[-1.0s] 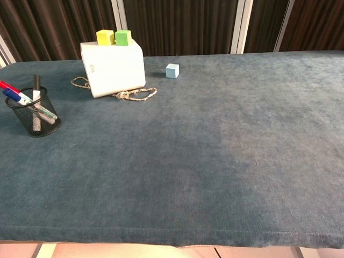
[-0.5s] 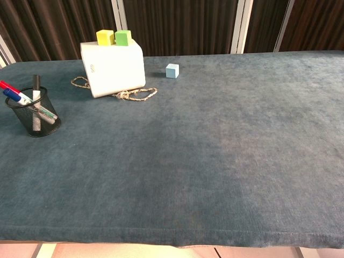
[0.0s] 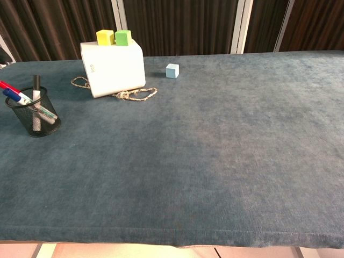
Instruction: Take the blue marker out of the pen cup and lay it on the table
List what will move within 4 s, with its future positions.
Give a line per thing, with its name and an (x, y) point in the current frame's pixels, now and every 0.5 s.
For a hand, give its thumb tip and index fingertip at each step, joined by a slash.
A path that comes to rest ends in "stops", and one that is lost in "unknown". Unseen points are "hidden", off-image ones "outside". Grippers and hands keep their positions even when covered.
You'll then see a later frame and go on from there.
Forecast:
blue marker: (29, 106) (29, 106) (29, 106) (25, 104) (24, 74) (73, 59) (131, 83) (138, 110) (144, 131)
five-fingered robot hand: (0, 89)/(10, 63) (9, 103)/(18, 86) (16, 100)/(21, 90) (17, 95)/(17, 90) (9, 61)/(7, 58) (58, 45)/(56, 42) (128, 73)/(133, 50) (83, 81)/(93, 27) (5, 74)/(13, 13)

